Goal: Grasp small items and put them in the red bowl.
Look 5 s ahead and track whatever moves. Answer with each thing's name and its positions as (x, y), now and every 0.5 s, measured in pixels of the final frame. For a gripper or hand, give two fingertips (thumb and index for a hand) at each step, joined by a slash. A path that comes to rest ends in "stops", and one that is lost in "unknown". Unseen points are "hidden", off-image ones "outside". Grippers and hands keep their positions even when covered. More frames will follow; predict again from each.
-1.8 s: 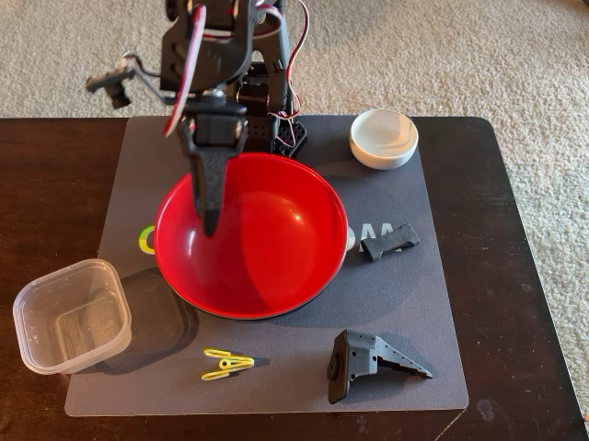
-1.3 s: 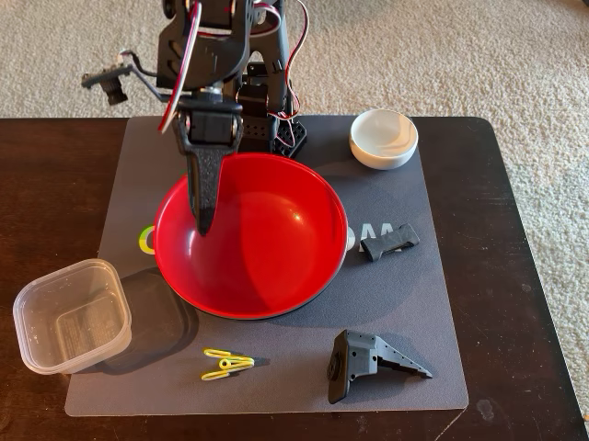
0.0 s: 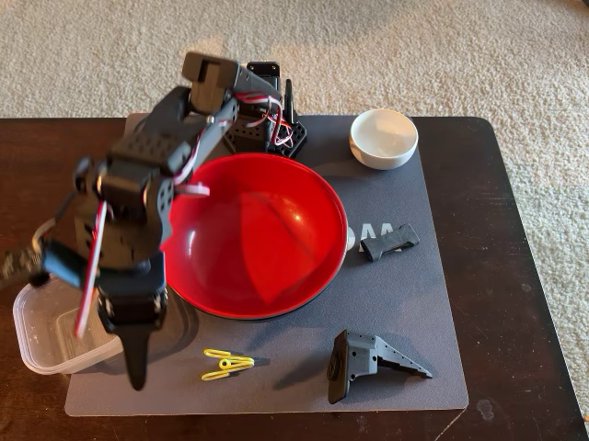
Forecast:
yellow clothespin: (227, 364) (228, 360) (229, 357) (229, 354) (212, 360) (195, 365) (216, 285) (253, 232) (277, 241) (271, 238) (271, 238)
large red bowl: (250, 236) (254, 231) (258, 225) (261, 220) stops
black robot gripper: (138, 390)/(141, 371) (167, 382)/(167, 366) (196, 375)/(193, 360) (225, 367)/(219, 355) (215, 372)/(209, 360) (205, 377)/(198, 365) (232, 292)/(222, 283) (273, 233)/(253, 223) (324, 246)/(278, 230) (367, 286)/(305, 270) (387, 356)/(336, 341)

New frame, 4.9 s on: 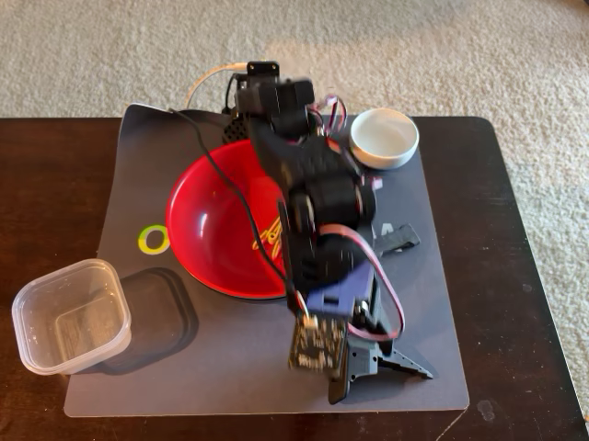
black pointed plastic part: (364, 362) (376, 362) (367, 370) (319, 315) (258, 205) (251, 222) (267, 220) stops
clear plastic container: (74, 317) (74, 317) (74, 317) (74, 317) (74, 317) (74, 317) (74, 317) (74, 317) (74, 317) (74, 310) (60, 275)
black robot gripper: (387, 356)/(334, 340) (385, 358)/(343, 347) (376, 371)/(342, 358) (332, 328)/(305, 304) (271, 215)/(247, 195) (286, 219)/(248, 193) (168, 184)/(173, 190) (85, 264)/(98, 225) (92, 281)/(98, 244) (97, 278)/(98, 260) (72, 241)/(74, 229)

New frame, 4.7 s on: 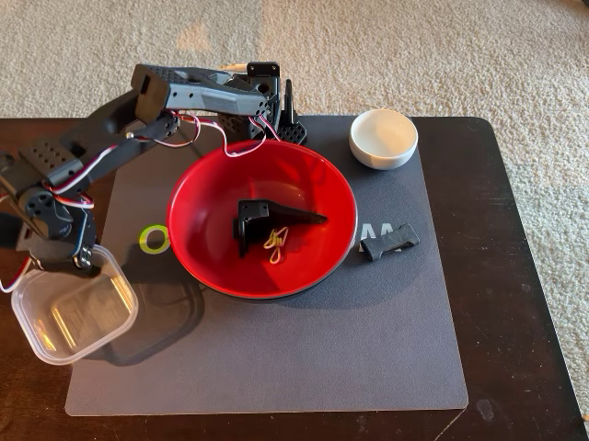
black pointed plastic part: (267, 220) (267, 220) (261, 223) (255, 227) (248, 231) stops
clear plastic container: (75, 305) (50, 255) (129, 237) (209, 220) (288, 202) stops
small white bowl: (384, 139) (384, 139) (384, 139) (384, 139) (384, 139) (384, 139) (374, 127) (372, 124) (372, 124) (371, 127) (363, 132)
black robot gripper: (96, 275)/(95, 266) (56, 218)/(60, 204) (166, 191)/(145, 187) (275, 164)/(230, 170) (385, 138)/(315, 152) (396, 162)/(378, 190) (387, 156)/(372, 187) (392, 146)/(384, 175) (395, 138)/(393, 164) (381, 145)/(373, 172) (373, 161)/(360, 183)

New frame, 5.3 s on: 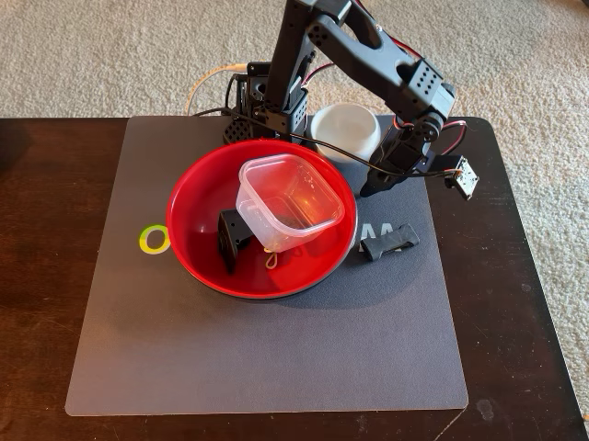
small white bowl: (345, 133) (355, 124) (356, 119) (354, 119) (354, 119) (354, 119) (355, 119) (370, 134) (394, 158) (416, 177) (434, 185)
black robot gripper: (370, 181)/(361, 196) (367, 197)/(359, 208) (384, 178)/(378, 193) (385, 142)/(383, 165) (359, 115)/(360, 146) (347, 117)/(352, 154) (349, 129)/(352, 158) (368, 150)/(366, 167) (386, 172)/(381, 187) (403, 189)/(395, 203) (415, 194)/(404, 208)
human hand: outside outside (226, 26)/(239, 29) (159, 34)/(170, 44) (75, 49)/(87, 56) (63, 52)/(73, 59) (69, 50)/(79, 56) (65, 50)/(77, 55) (60, 52)/(75, 56) (56, 54)/(72, 57) (50, 57)/(66, 60)

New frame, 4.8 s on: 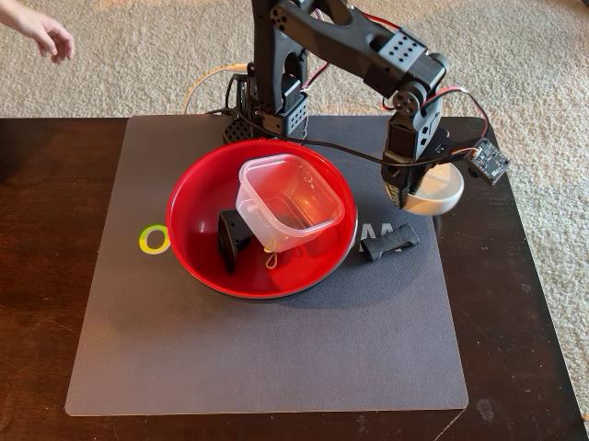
yellow clothespin: (273, 250) (273, 250) hidden hidden hidden (303, 243) stops
black pointed plastic part: (248, 231) (248, 231) (257, 220) (266, 210) (275, 200) (271, 197) stops
clear plastic container: (288, 202) (288, 202) (278, 216) (268, 230) (259, 244) (253, 246) stops
small white bowl: (427, 185) (449, 186) (383, 207) (317, 227) (251, 247) stops
small black rectangular piece: (390, 242) (390, 242) (390, 242) (390, 242) (390, 242) hidden hidden (389, 242) (385, 247) (381, 251) (378, 254)
black robot gripper: (411, 193)/(401, 208) (421, 195)/(410, 208) (384, 199)/(362, 203) (347, 203)/(314, 198) (309, 208)/(267, 193) (422, 284)/(368, 268) (429, 265)/(388, 263) (414, 230)/(389, 243) (416, 233)/(392, 247) (418, 235)/(395, 251) (418, 238)/(397, 255)
human hand: (53, 54)/(70, 58) (42, 62)/(58, 65) (28, 59)/(42, 62) (14, 56)/(25, 58) (0, 53)/(9, 55) outside outside outside outside outside outside

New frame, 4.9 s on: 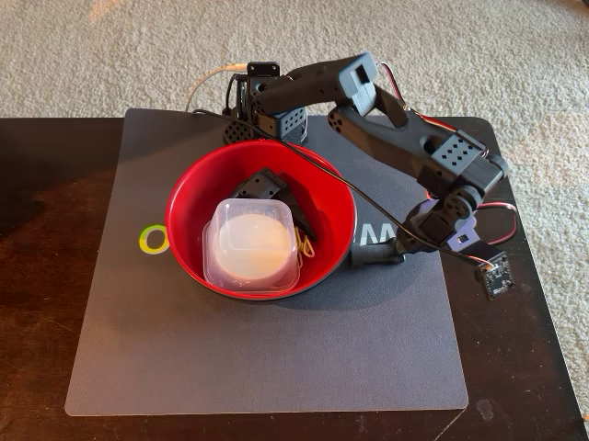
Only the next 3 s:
small black rectangular piece: (377, 255) (381, 251) (386, 248) (387, 247) (395, 265) (416, 299) (430, 308)
black robot gripper: (420, 237)/(398, 254) (414, 240)/(395, 259) (408, 244)/(392, 264) (402, 243)/(385, 260) (402, 257)/(385, 273) (423, 288)/(400, 302) (445, 301)/(414, 311)

